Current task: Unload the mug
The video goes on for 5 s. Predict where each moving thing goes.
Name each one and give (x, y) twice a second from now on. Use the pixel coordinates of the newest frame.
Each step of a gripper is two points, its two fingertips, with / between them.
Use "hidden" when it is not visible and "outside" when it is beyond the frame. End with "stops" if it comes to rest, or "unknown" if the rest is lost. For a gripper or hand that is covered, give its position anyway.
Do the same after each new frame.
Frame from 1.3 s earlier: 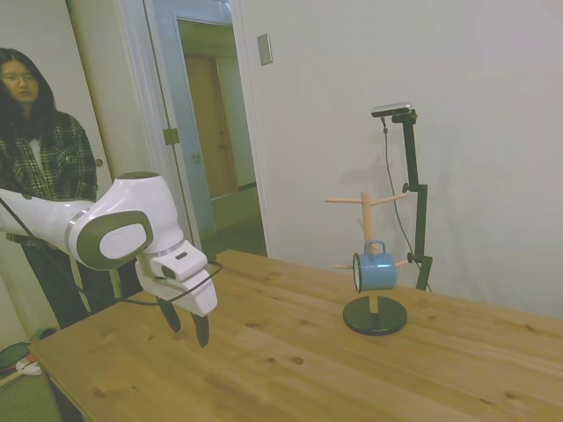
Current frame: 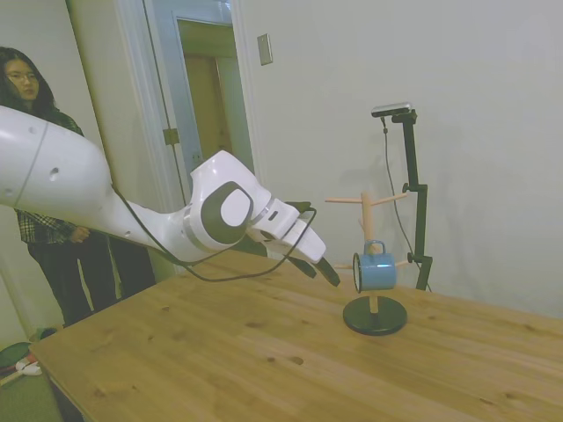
blue mug: (375, 269) (375, 269) (375, 269) (375, 269) (375, 269) (376, 269) (375, 268) (370, 266) (362, 264) (360, 264) (350, 266)
gripper: (336, 282)/(314, 274) (363, 277)/(343, 269) (375, 280)/(355, 271) (392, 287)/(371, 277) (395, 288)/(375, 278) (386, 284)/(375, 279) (381, 281)/(379, 280) (376, 278)/(376, 278) (368, 268)/(368, 268) (363, 262)/(363, 262) (376, 274)/(376, 274)

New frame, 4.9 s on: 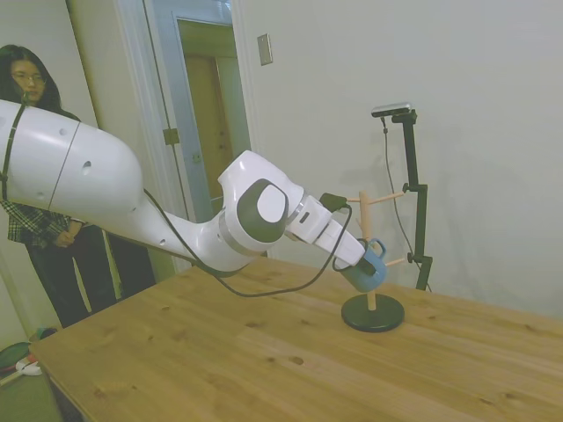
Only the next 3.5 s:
blue mug: (362, 266) (305, 268) (255, 290) (247, 318) (258, 332) (261, 337) stops
gripper: (372, 271)/(372, 271) (341, 278)/(341, 278) (252, 292)/(252, 292) (261, 327)/(261, 327) (271, 342)/(271, 342) (275, 344)/(275, 344) (275, 344)/(275, 344) (278, 341)/(272, 336)

